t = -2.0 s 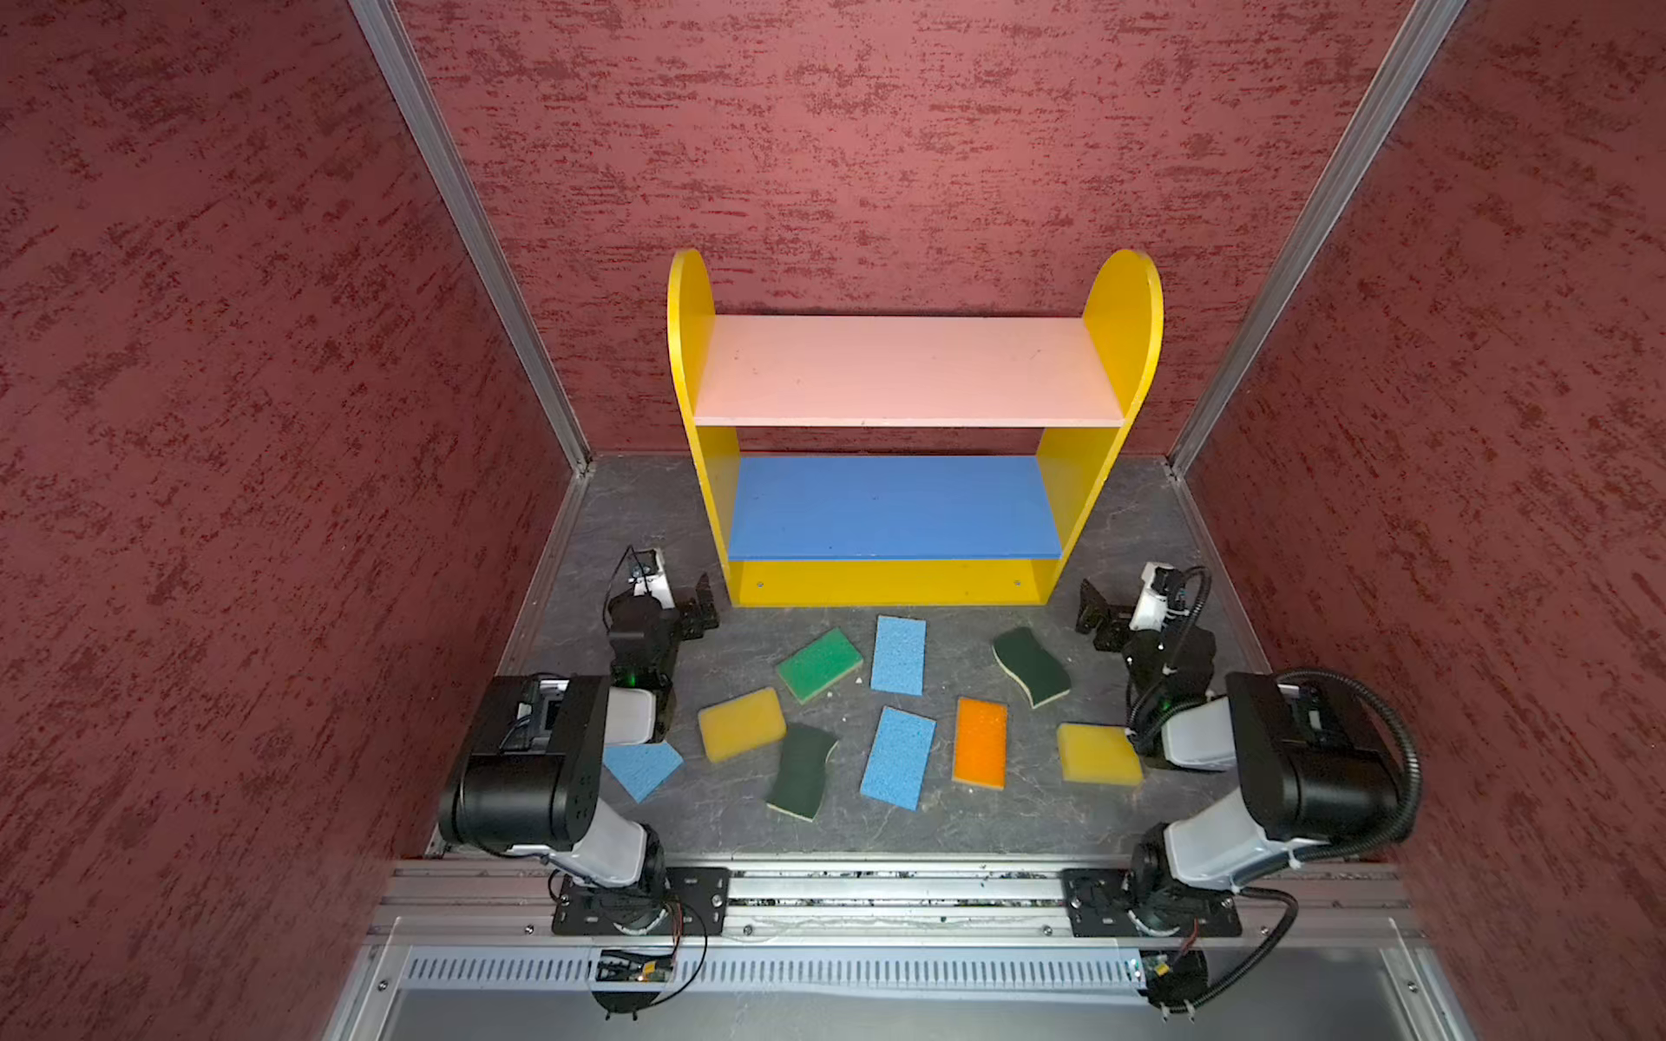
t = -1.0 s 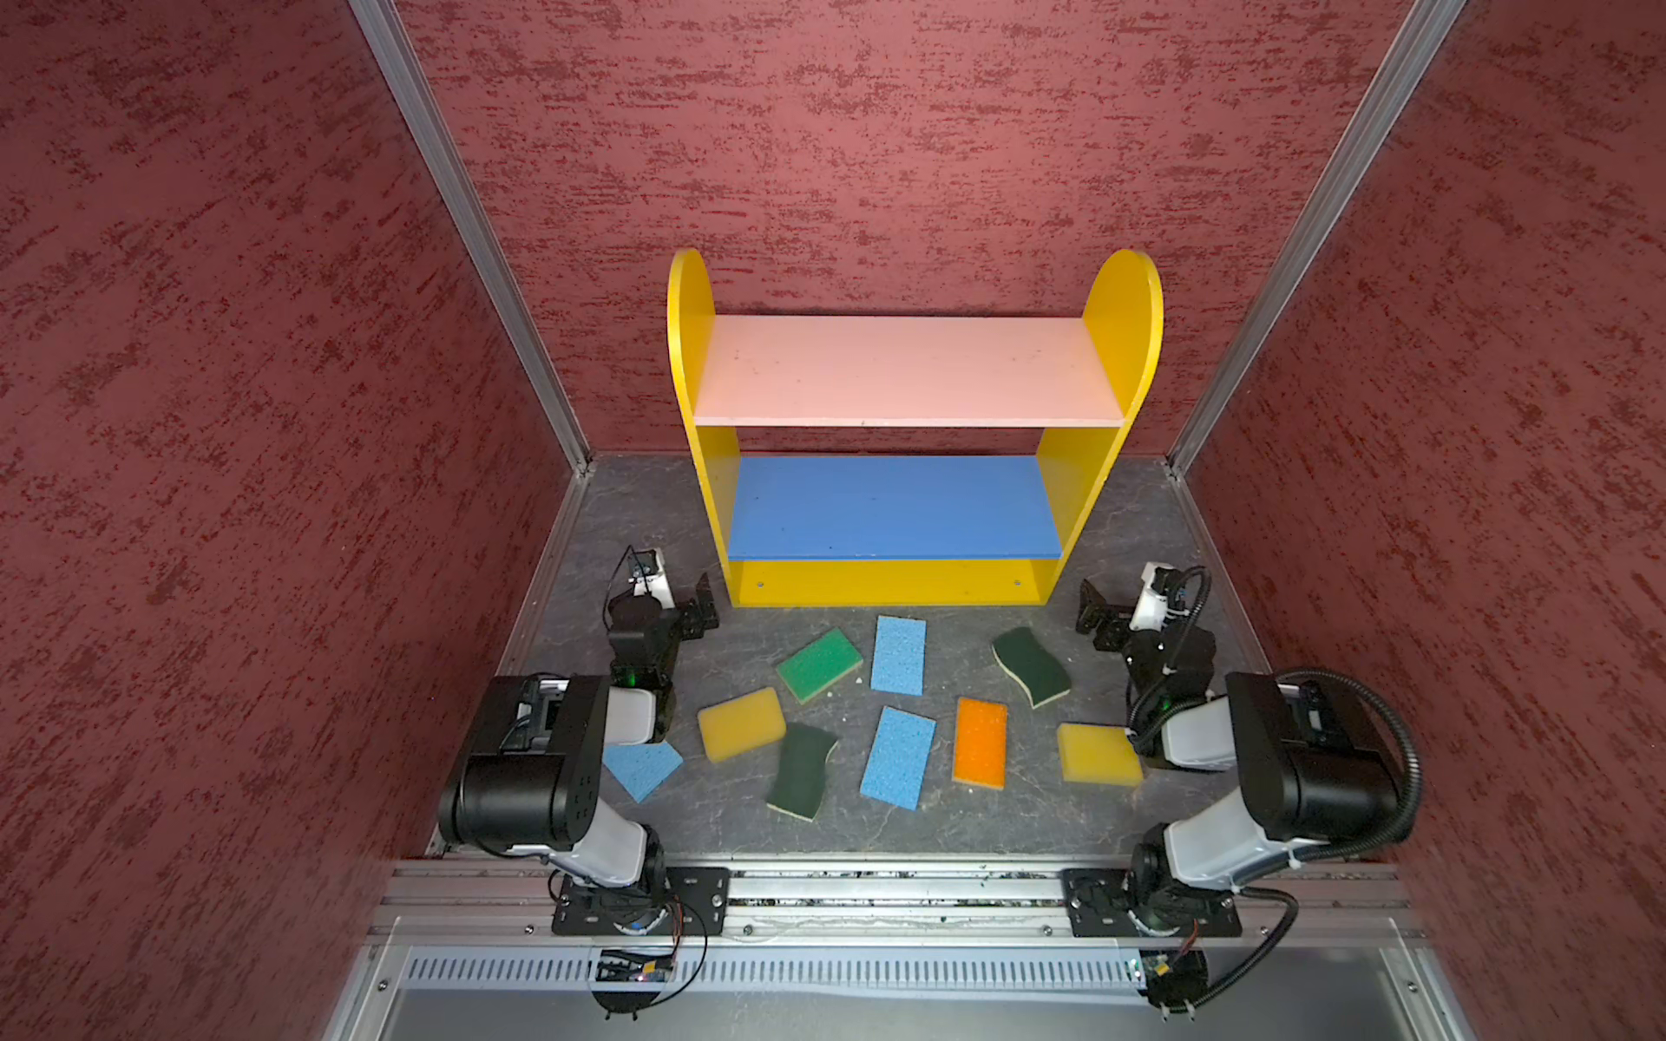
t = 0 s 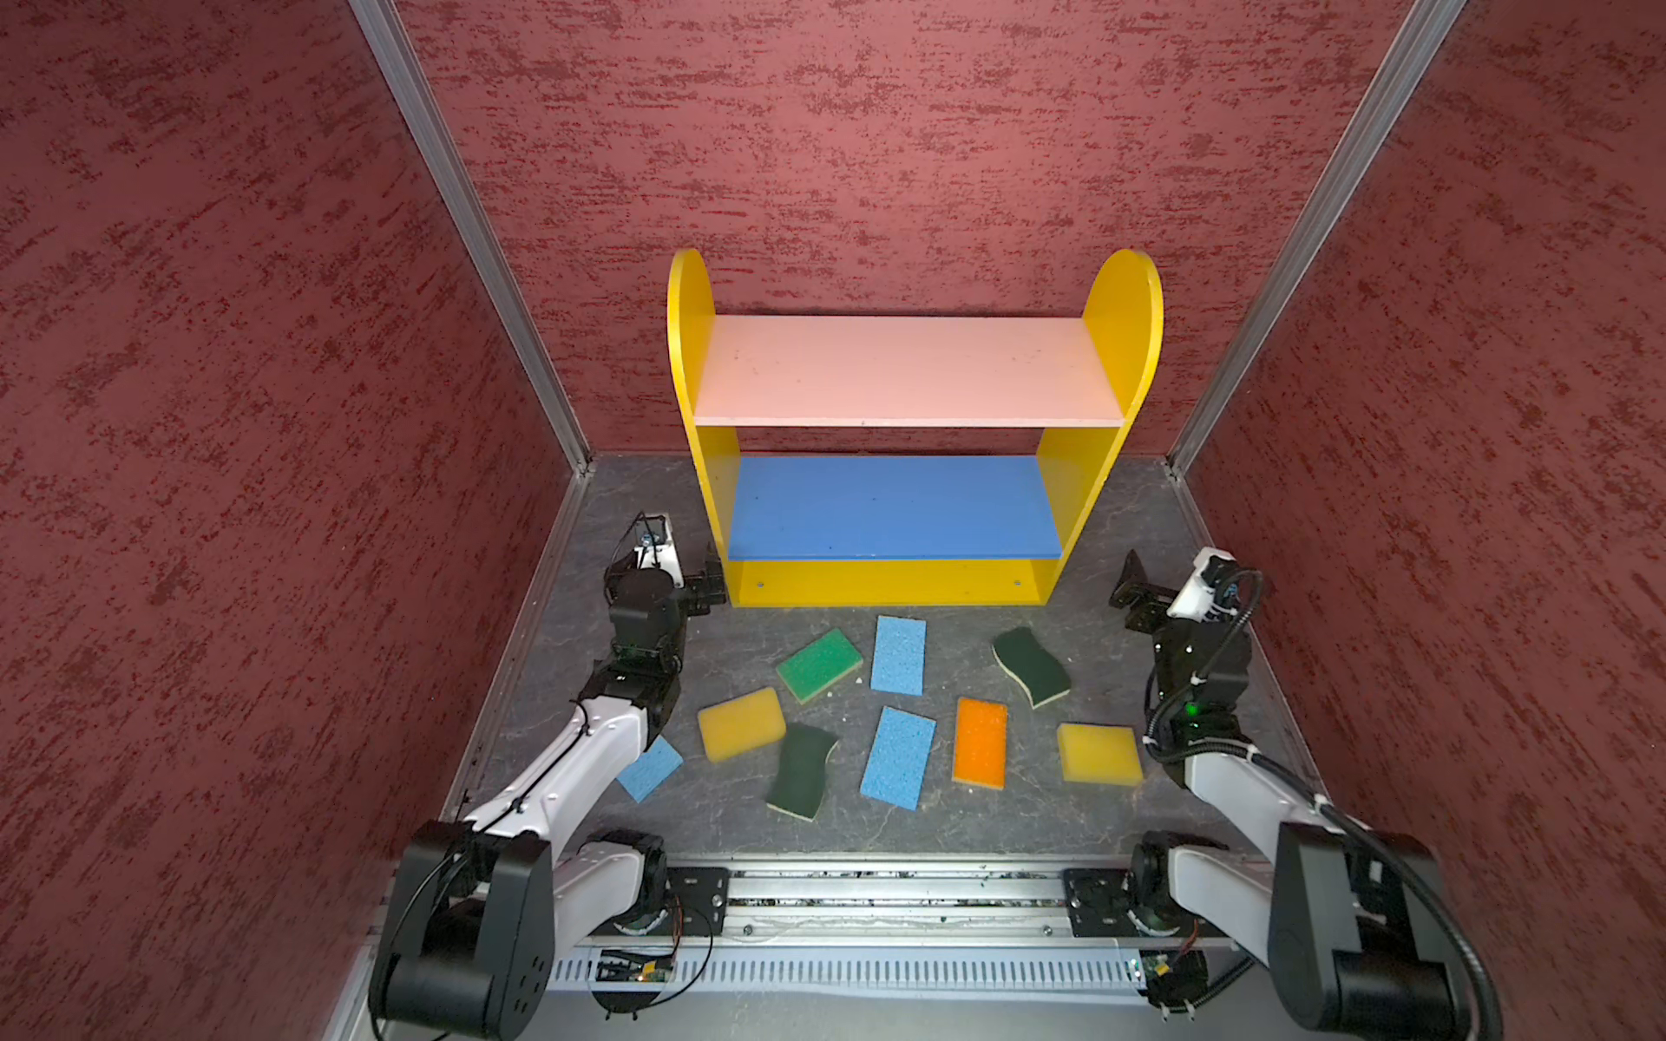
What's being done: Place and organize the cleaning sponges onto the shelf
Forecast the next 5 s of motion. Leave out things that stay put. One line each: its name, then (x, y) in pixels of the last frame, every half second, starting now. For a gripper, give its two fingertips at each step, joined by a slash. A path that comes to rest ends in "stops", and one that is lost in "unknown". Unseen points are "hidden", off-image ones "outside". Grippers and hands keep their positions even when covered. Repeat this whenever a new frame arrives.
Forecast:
robot's left gripper: (640, 551)/(708, 545) (641, 595)/(712, 579) (675, 638)/(744, 622) (687, 650)/(756, 638) (689, 657)/(758, 648) stops
robot's right gripper: (1133, 551)/(1199, 569) (1131, 555)/(1194, 581) (1109, 591)/(1168, 621) (1039, 644)/(1094, 665) (1013, 669)/(1072, 678) (1005, 666)/(1067, 667) (999, 669)/(1059, 666) (989, 664)/(1047, 667) stops

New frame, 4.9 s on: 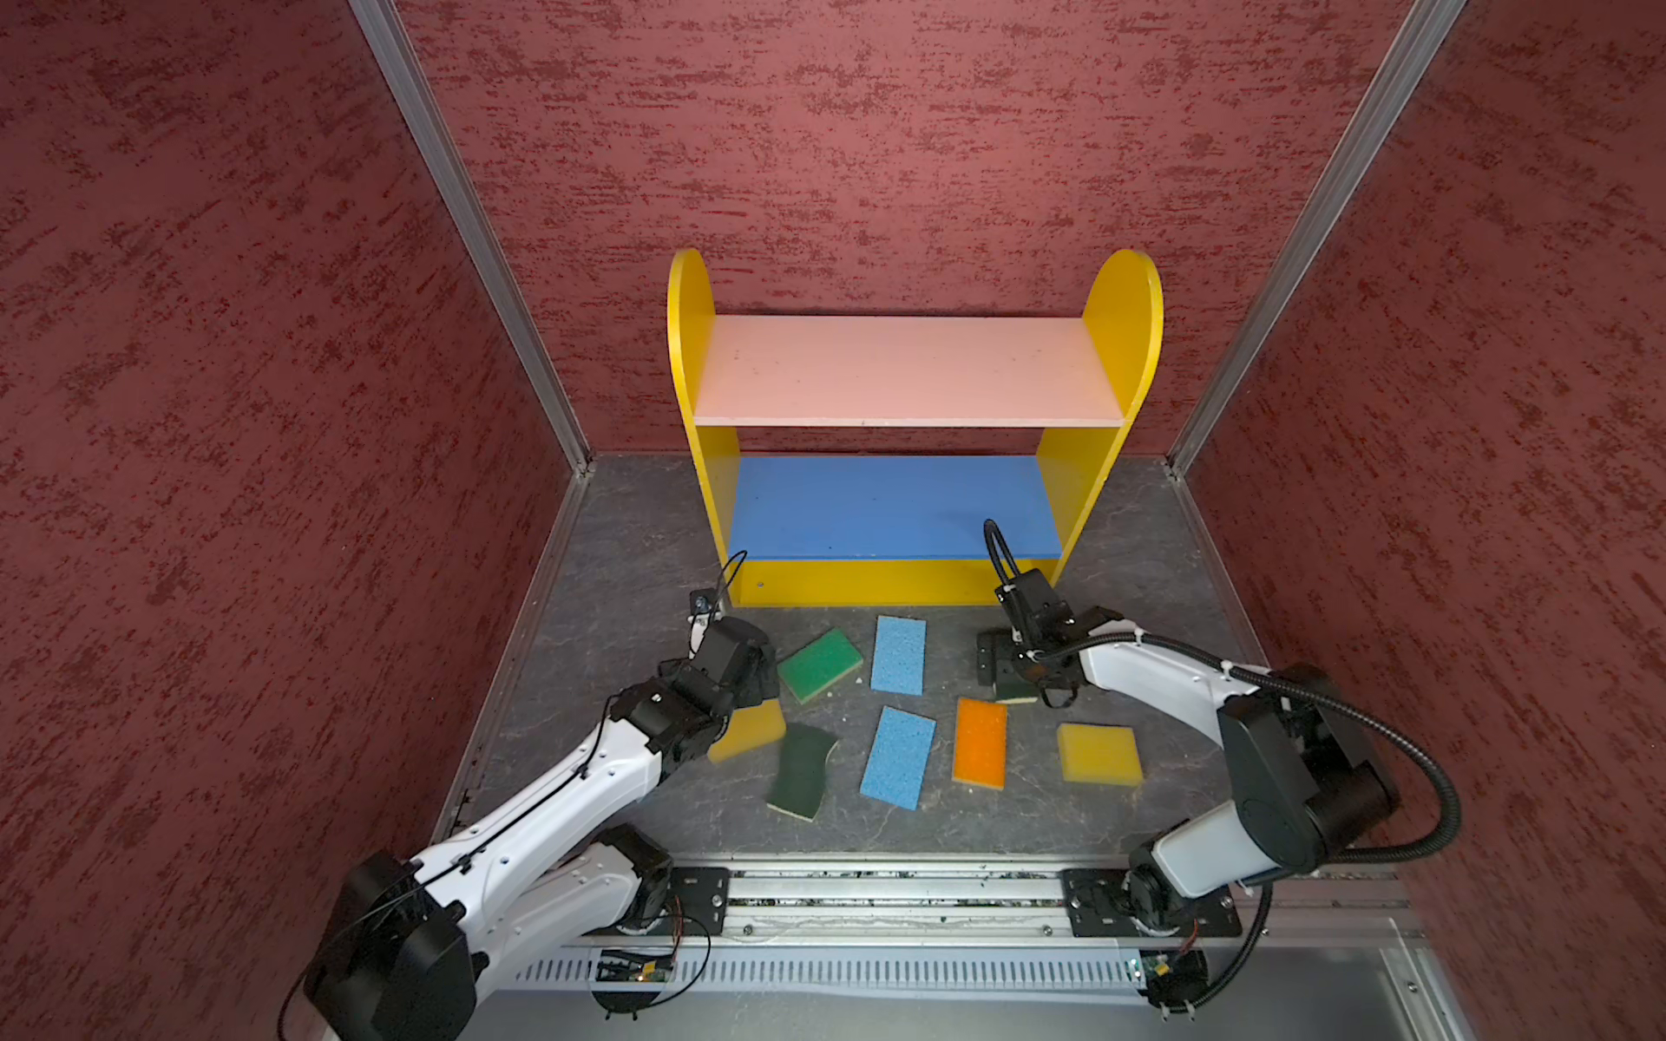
dark green wavy scouring sponge: (1015, 666) (1015, 666) (1013, 664) (1014, 645) (1006, 550) (1011, 467) (1010, 403) (1019, 357) (1033, 336) stops
robot's left gripper: (696, 667)/(763, 656) (698, 665)/(765, 654) (698, 661)/(765, 650) (694, 648)/(763, 638) (683, 625)/(755, 616) (677, 622)/(751, 612) (681, 607)/(755, 598) (679, 584)/(752, 573) stops
robot's right gripper: (982, 668)/(1039, 669) (983, 673)/(1036, 673) (989, 668)/(1027, 668) (991, 659)/(1028, 659) (976, 561)/(1015, 560) (989, 477)/(1030, 474) (991, 420)/(1036, 412) (1011, 352)/(1056, 346) (1019, 346)/(1064, 341) stops

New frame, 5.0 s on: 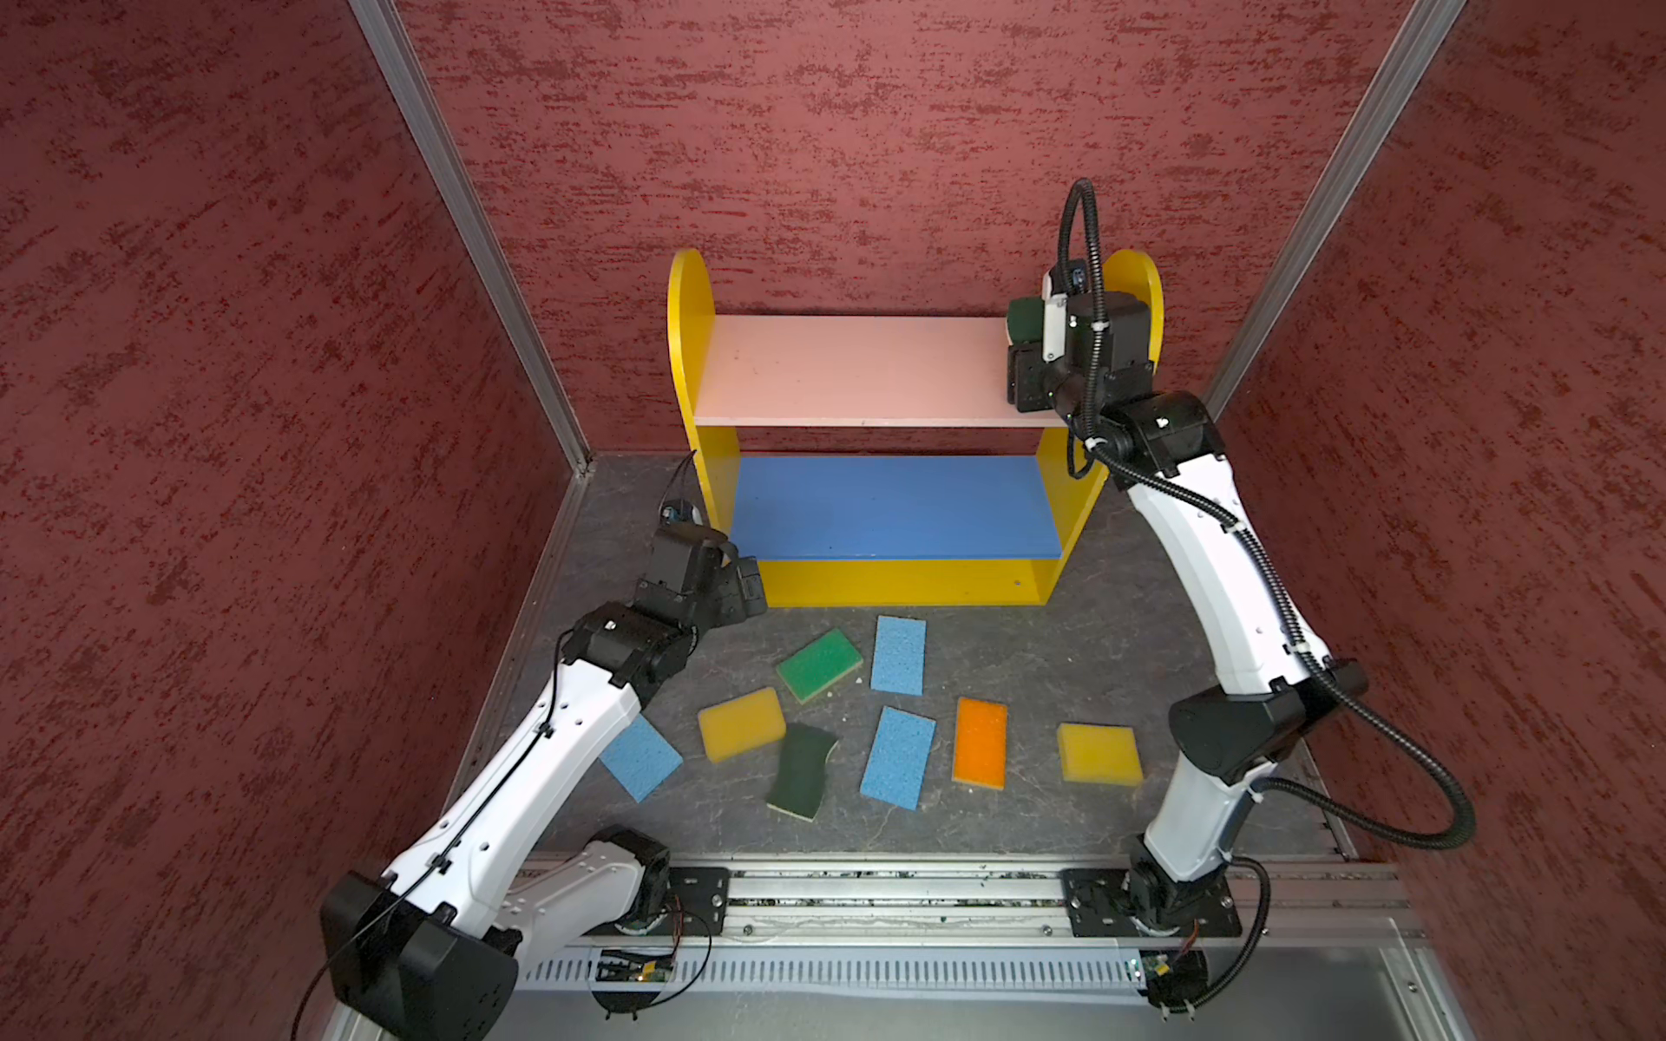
robot's left gripper: (681, 586)/(751, 572) (683, 588)/(753, 573) (684, 588)/(753, 573) (683, 590)/(753, 574) (682, 601)/(752, 585) (691, 616)/(763, 605) (726, 670)/(798, 668) (739, 747)/(812, 750) (759, 789)/(829, 799) (769, 790)/(836, 803) (776, 784)/(833, 795)
robot's right gripper: (1022, 354)/(1074, 347) (1019, 362)/(1083, 355) (1019, 361)/(1091, 354) (1016, 363)/(1095, 355) (1023, 384)/(1102, 375) (1035, 489)/(1105, 476) (1009, 552)/(1069, 552) (1032, 600)/(1090, 617) (1033, 645)/(1093, 667) (1036, 662)/(1098, 684) (1041, 660)/(1104, 682)

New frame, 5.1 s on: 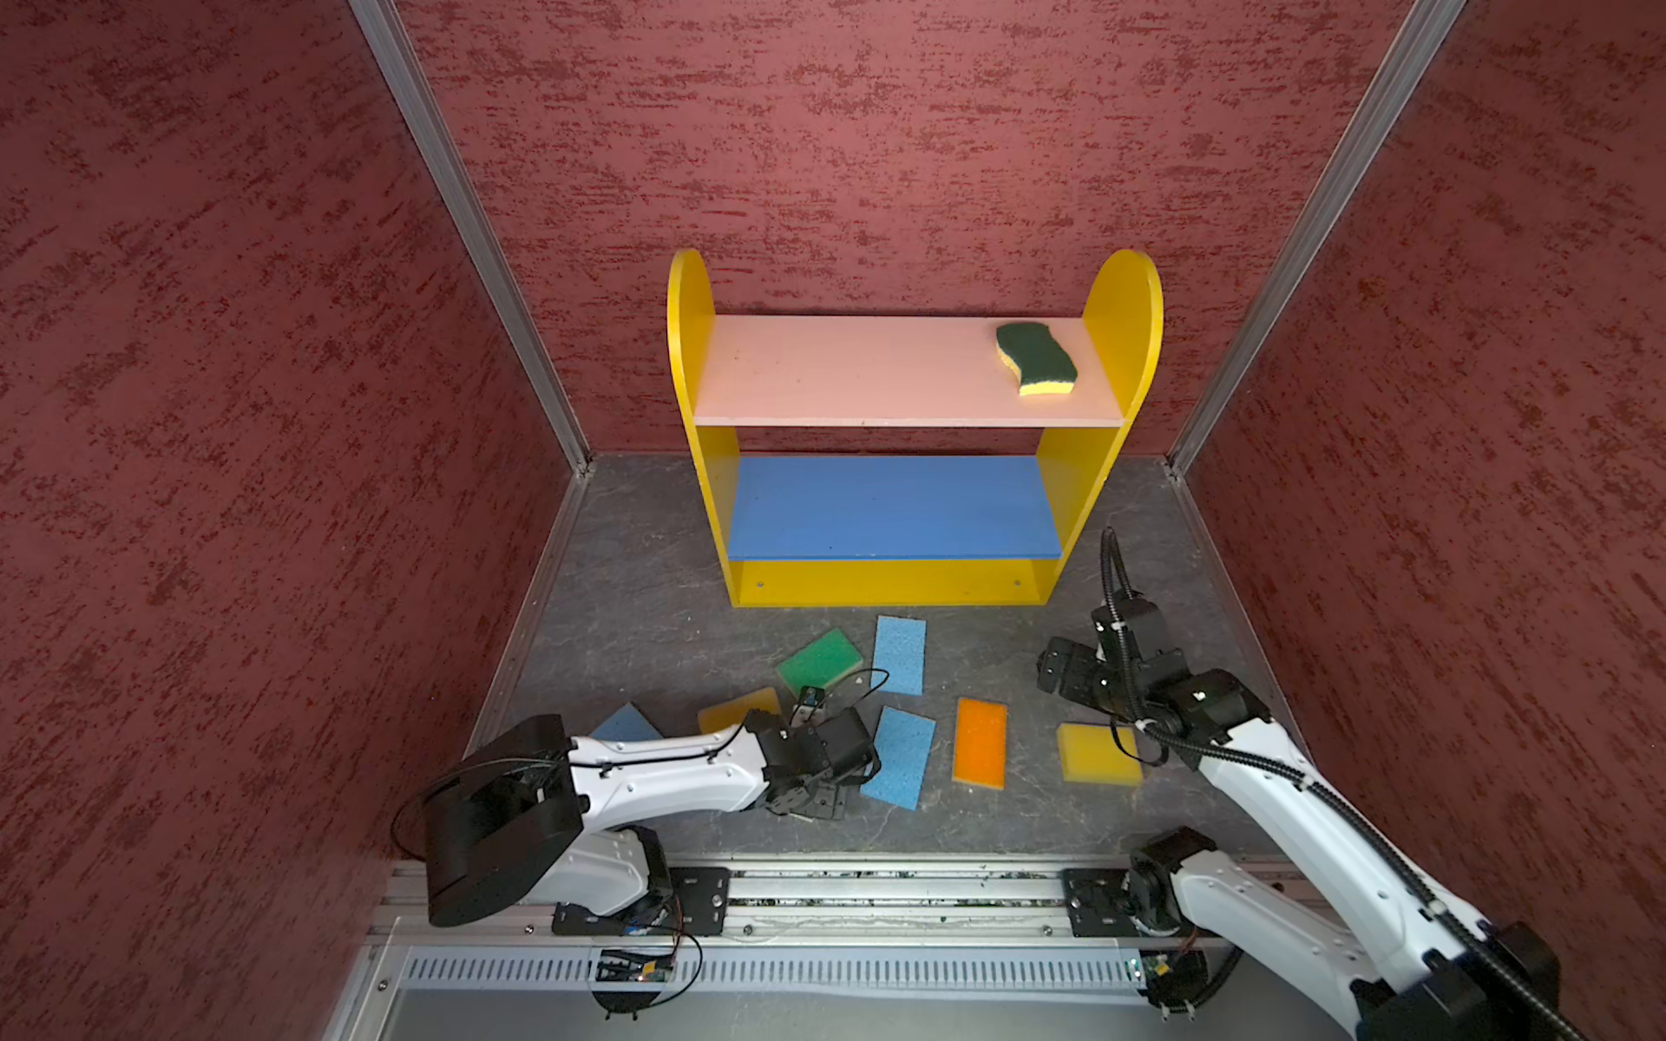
dark green wavy scouring sponge: (802, 770) (802, 773) hidden hidden hidden (804, 445) (812, 362) (800, 335) (792, 340) stops
robot's left gripper: (777, 784)/(833, 795) (777, 792)/(818, 797) (783, 752)/(826, 759) (780, 668)/(823, 676) (789, 568)/(835, 578) (772, 469)/(821, 477) (773, 383)/(827, 391) (766, 359)/(819, 363) stops
robot's right gripper: (1041, 660)/(1104, 682) (1040, 661)/(1103, 683) (1039, 659)/(1102, 681) (1039, 645)/(1102, 666) (1036, 636)/(1099, 656) (1029, 634)/(1091, 651) stops

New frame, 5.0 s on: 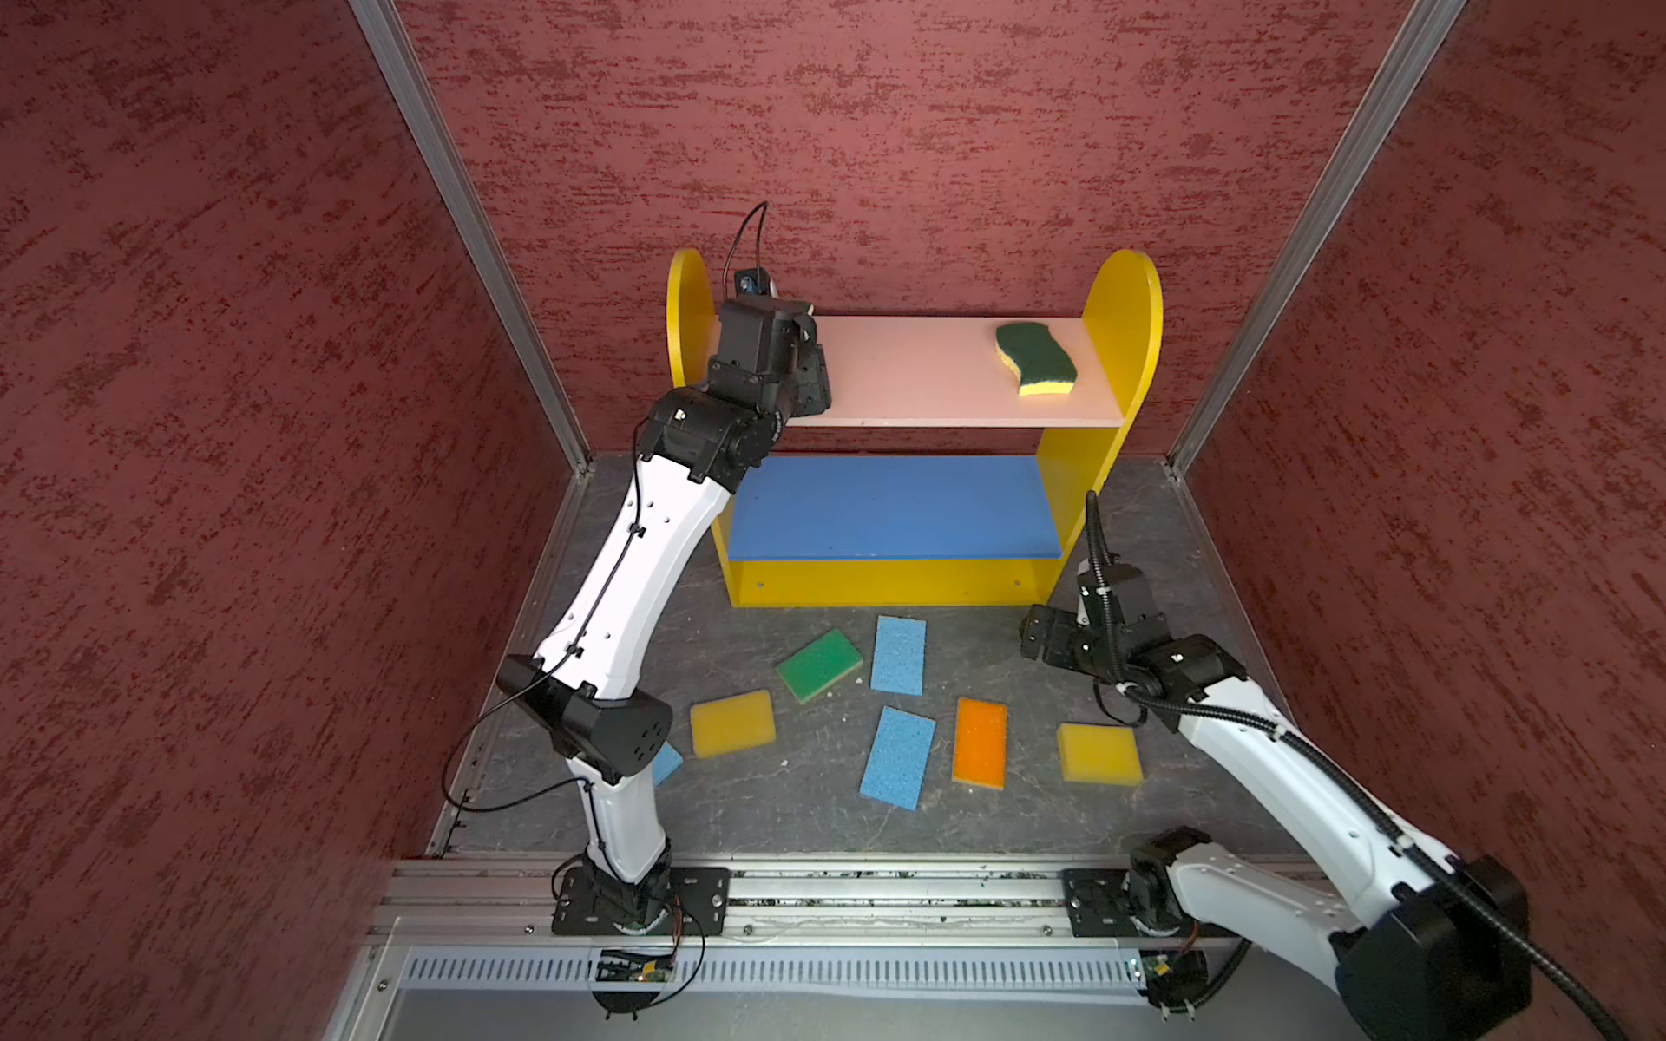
robot's left gripper: (758, 367)/(811, 360) (755, 366)/(810, 356) (750, 366)/(812, 354) (766, 370)/(830, 359) (756, 374)/(821, 362) (738, 406)/(811, 400) (715, 513)/(785, 509) (712, 643)/(774, 639) (722, 711)/(781, 704) (770, 748)/(830, 750) (778, 749)/(838, 753)
robot's right gripper: (1023, 625)/(1086, 641) (1023, 625)/(1085, 641) (1023, 625)/(1085, 641) (1025, 626)/(1088, 642) (1029, 628)/(1091, 644) (1029, 631)/(1091, 648) (1032, 645)/(1095, 665) (1030, 661)/(1092, 682) (1030, 692)/(1089, 717) stops

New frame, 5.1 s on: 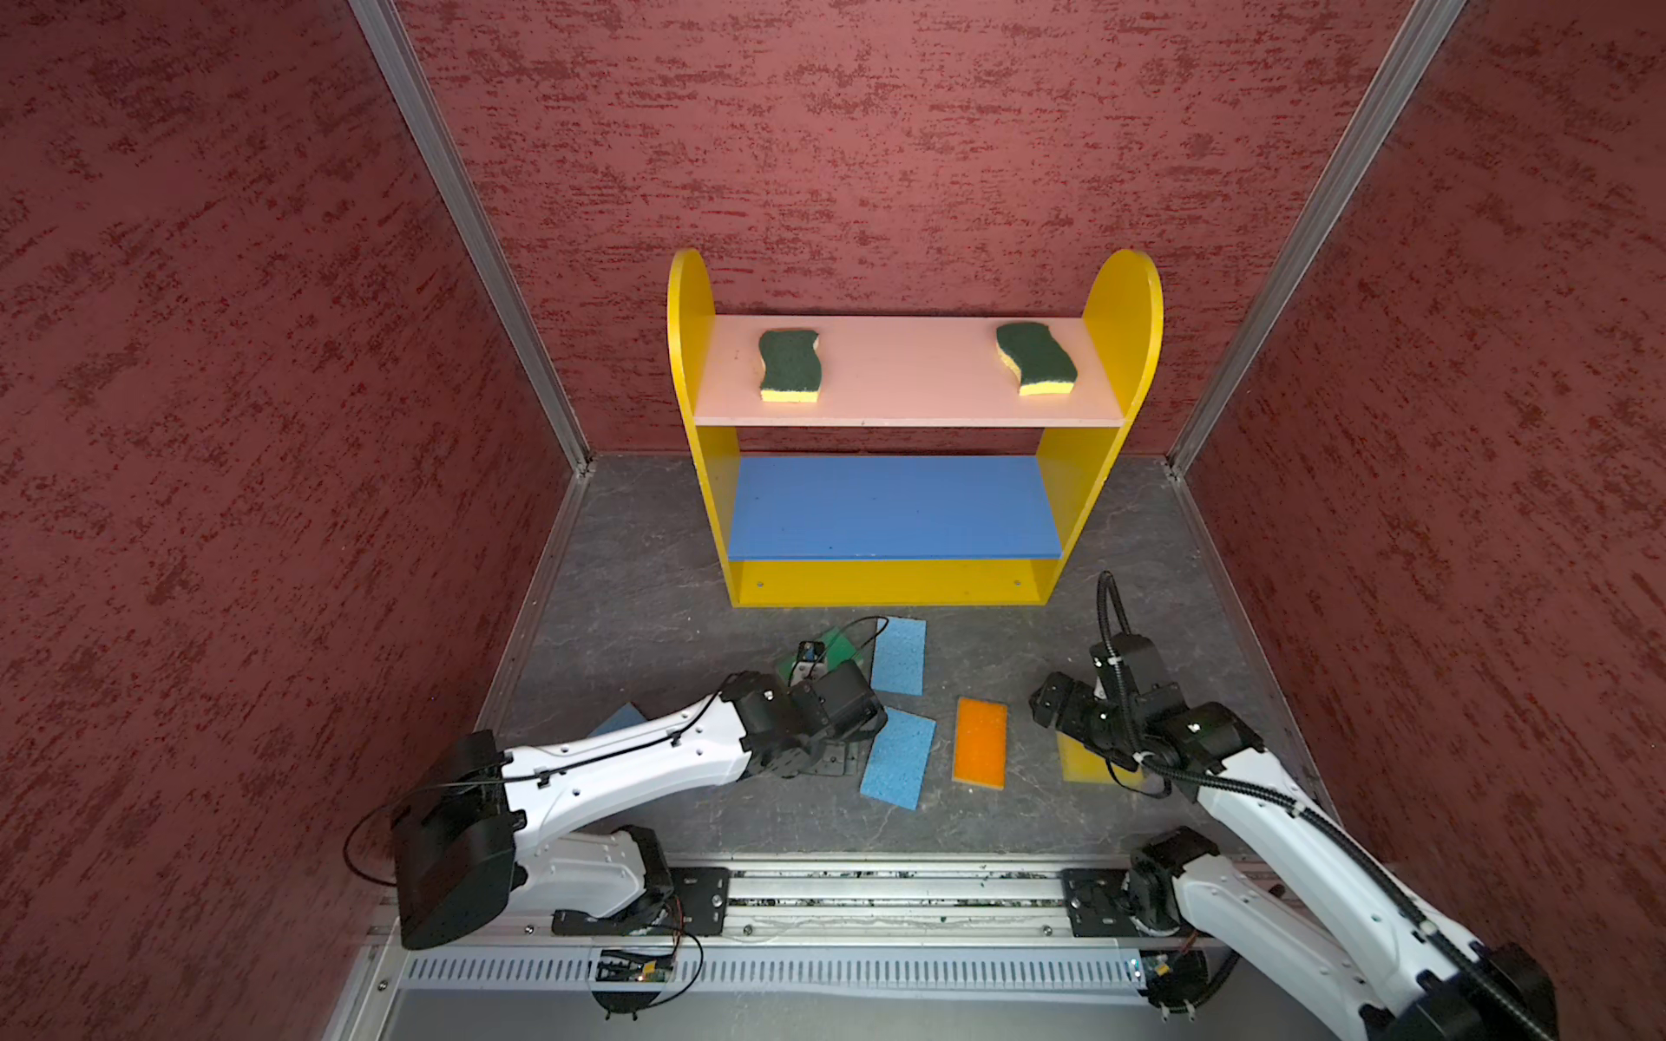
robot's left gripper: (785, 742)/(845, 747) (800, 718)/(857, 726) (813, 709)/(869, 719) (778, 662)/(840, 678) (774, 651)/(832, 667) (783, 661)/(840, 678) (802, 676)/(858, 695) (797, 676)/(857, 690) (800, 680)/(860, 689) (794, 677)/(836, 678) (794, 677)/(835, 682)

